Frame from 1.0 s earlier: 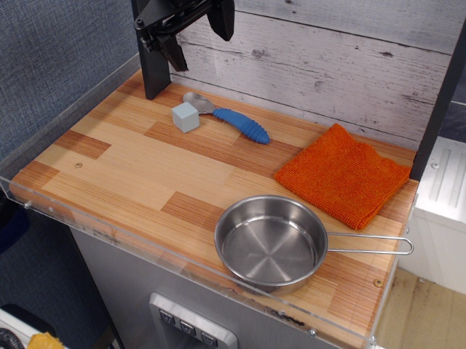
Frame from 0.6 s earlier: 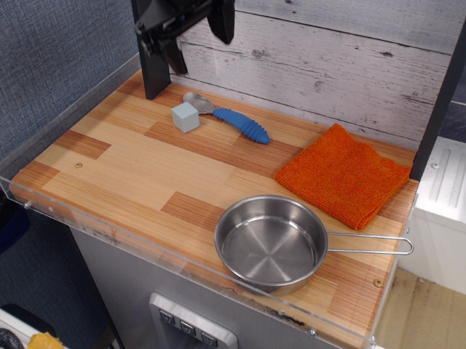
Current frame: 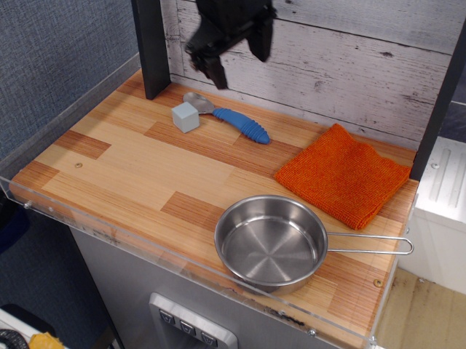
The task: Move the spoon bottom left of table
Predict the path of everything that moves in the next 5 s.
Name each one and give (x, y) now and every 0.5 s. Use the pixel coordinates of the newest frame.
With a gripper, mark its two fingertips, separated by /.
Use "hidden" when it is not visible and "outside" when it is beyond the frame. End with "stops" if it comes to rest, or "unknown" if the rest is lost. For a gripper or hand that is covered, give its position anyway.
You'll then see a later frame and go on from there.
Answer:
spoon with blue handle: (226, 117) (226, 117) (226, 117) (230, 115) (234, 113) (236, 89) (234, 75) (198, 96) (146, 121) (90, 153) (60, 174)
black robot gripper: (222, 89)/(264, 61) (226, 114)/(265, 88) (229, 139)/(267, 115) (233, 133)/(260, 118) (239, 131)/(258, 120) (241, 106)/(260, 95) (240, 93)/(260, 81) (208, 112)/(225, 101) (157, 137)/(174, 125) (103, 169)/(120, 156) (75, 190)/(92, 177)

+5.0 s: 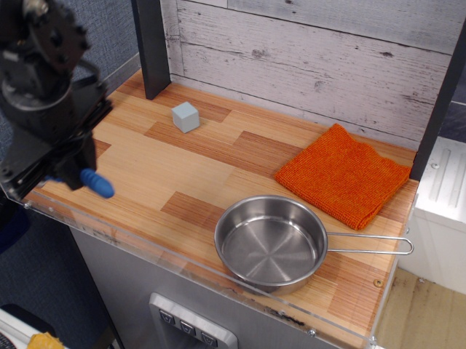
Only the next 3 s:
spoon with blue handle: (60, 174) (56, 184) (72, 161) (82, 160) (86, 166) (84, 180) (83, 190)
black robot gripper: (75, 190)/(92, 177) (70, 198)/(86, 185) (87, 174)/(101, 162) (96, 174)/(110, 163) (98, 179)/(112, 169) (93, 194)/(123, 171) (93, 198)/(132, 166)

